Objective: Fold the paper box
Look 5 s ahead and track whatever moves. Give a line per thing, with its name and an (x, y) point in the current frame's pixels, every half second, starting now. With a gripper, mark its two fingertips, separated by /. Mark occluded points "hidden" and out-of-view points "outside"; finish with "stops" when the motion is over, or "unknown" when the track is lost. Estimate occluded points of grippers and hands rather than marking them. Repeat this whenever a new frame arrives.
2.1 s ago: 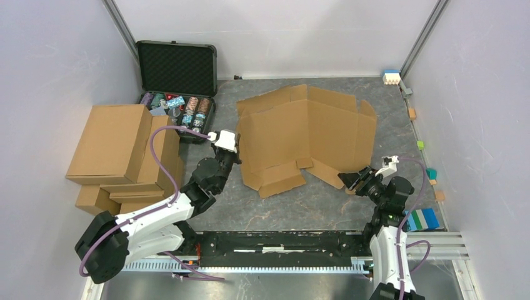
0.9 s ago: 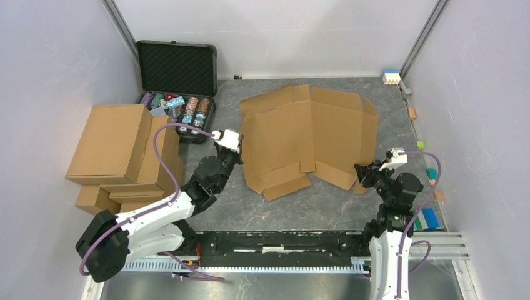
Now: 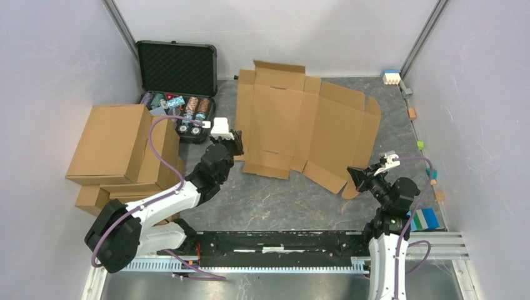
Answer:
brown cardboard box blank: (307, 128) (308, 127) (309, 126) (312, 126) (310, 127) (302, 126) (294, 125) (286, 124) (283, 124) stops
robot's left gripper: (235, 130)/(239, 130) (227, 122)/(242, 122) (244, 116)/(245, 116) (251, 125)/(251, 125) (251, 137)/(251, 137) (245, 138)/(245, 138) (240, 129)/(240, 129) (237, 131)/(237, 131) (235, 134)/(235, 134) stops
robot's right gripper: (348, 167)/(348, 167) (348, 167)/(348, 167) (348, 167)/(348, 167) (347, 164)/(347, 164) (344, 164)/(344, 164) (343, 170)/(343, 170) (329, 162)/(329, 162) (321, 164)/(321, 164) (314, 170)/(314, 170) (311, 171)/(311, 171) (316, 166)/(316, 166)

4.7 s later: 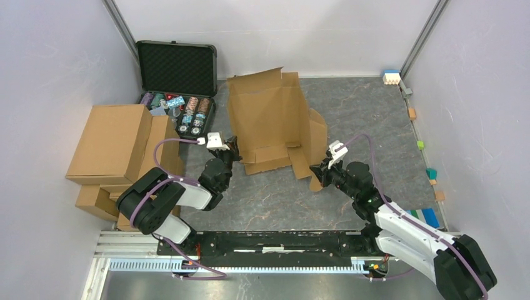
brown cardboard box blank: (278, 125) (277, 126) (273, 129) (269, 133) (269, 133) (271, 127) (277, 124) (287, 125) (290, 128) (285, 131) (282, 132)
robot's left gripper: (236, 136)/(236, 136) (232, 135)/(232, 135) (231, 136)/(231, 136) (230, 137)/(230, 137) (232, 140)/(232, 140) (234, 141)/(234, 141) (237, 141)/(237, 141) (240, 141)/(240, 141) (241, 141)/(241, 141) (235, 137)/(243, 138) (221, 128)/(236, 128)
robot's right gripper: (310, 167)/(310, 167) (315, 170)/(315, 170) (305, 177)/(305, 177) (298, 185)/(298, 185) (296, 190)/(296, 190) (303, 195)/(308, 191) (310, 181)/(327, 173) (314, 164)/(336, 156) (326, 146)/(326, 146) (326, 158)/(326, 158) (324, 162)/(324, 162)

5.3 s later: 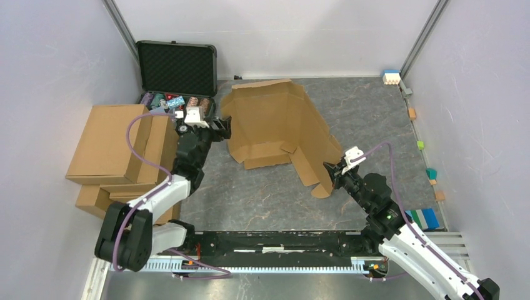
brown cardboard box blank: (280, 132) (279, 132) (278, 133) (275, 133) (276, 133) (271, 120) (278, 115) (293, 118) (309, 121) (317, 121) (322, 123)
robot's left gripper: (212, 116)/(230, 116) (233, 108)/(233, 108) (232, 110)/(236, 110) (225, 123)/(234, 122) (231, 134)/(233, 133) (235, 132)/(237, 132) (240, 135)/(240, 135) (247, 139)/(247, 139) (249, 147)/(249, 147) (253, 146)/(253, 146) (255, 146)/(255, 146)
robot's right gripper: (324, 163)/(324, 163) (321, 164)/(321, 164) (315, 166)/(315, 166) (315, 165)/(315, 165) (315, 165)/(315, 165) (315, 166)/(317, 164) (318, 167)/(331, 160) (313, 160)/(331, 152) (298, 169)/(304, 167) (293, 175)/(293, 175) (290, 172)/(290, 172)

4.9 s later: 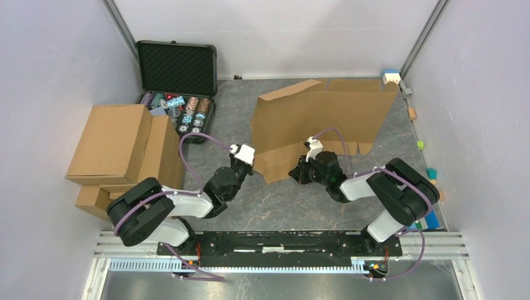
brown cardboard box blank: (321, 123) (328, 126) (334, 130) (339, 132) (341, 130) (341, 124) (340, 120) (341, 120) (341, 120) (336, 121) (325, 121)
robot's left gripper: (255, 146)/(255, 146) (261, 144)/(261, 144) (263, 146)/(263, 146) (270, 148)/(270, 148) (272, 148)/(272, 148) (265, 146)/(276, 149) (256, 125)/(271, 129) (272, 118)/(272, 118) (273, 118)/(273, 118) (271, 119)/(271, 119) (252, 125)/(252, 125)
robot's right gripper: (290, 172)/(290, 172) (289, 171)/(289, 171) (287, 170)/(287, 170) (281, 163)/(281, 163) (282, 159)/(282, 159) (285, 157)/(285, 157) (285, 157)/(285, 157) (286, 158)/(286, 158) (297, 156)/(299, 156) (354, 126)/(367, 128) (365, 117)/(385, 121)

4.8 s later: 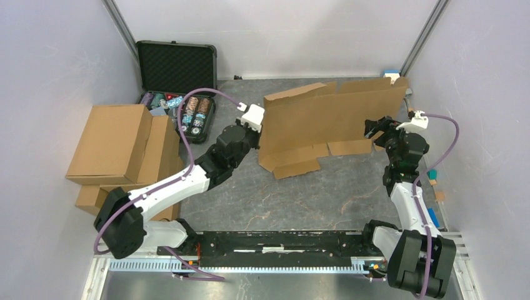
brown cardboard box blank: (328, 122) (320, 120) (312, 119) (311, 119) (310, 119) (307, 117) (306, 130) (304, 151) (303, 154) (302, 152) (299, 148)
robot's left gripper: (260, 123)/(260, 123) (245, 125)/(245, 125) (243, 125)/(243, 125) (244, 123)/(244, 123) (240, 123)/(240, 123) (236, 122)/(236, 122) (233, 118)/(233, 118) (237, 125)/(237, 125) (234, 128)/(234, 128) (231, 130)/(231, 130) (227, 129)/(227, 129)
robot's right gripper: (367, 120)/(385, 126) (370, 100)/(389, 101) (386, 94)/(400, 88) (375, 86)/(381, 83) (367, 96)/(367, 95) (361, 103)/(361, 103) (374, 102)/(374, 102) (368, 136)/(370, 137) (357, 146)/(378, 152) (361, 134)/(383, 139) (321, 173)/(337, 179)

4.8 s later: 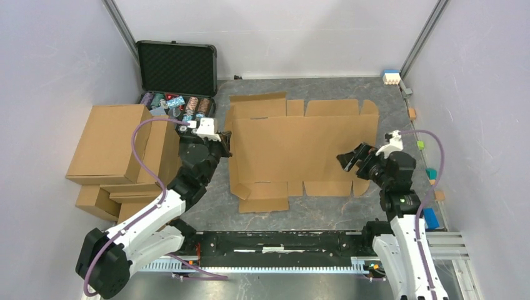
robot's right gripper: (338, 156)/(355, 162) (299, 187)/(314, 193) (297, 181)/(309, 190) (299, 176)/(309, 185) (297, 175)/(307, 184) (294, 167)/(304, 174) (298, 175)/(312, 178) (291, 177)/(304, 179) (293, 182)/(307, 184) (294, 185)/(308, 187) (289, 186)/(302, 188)

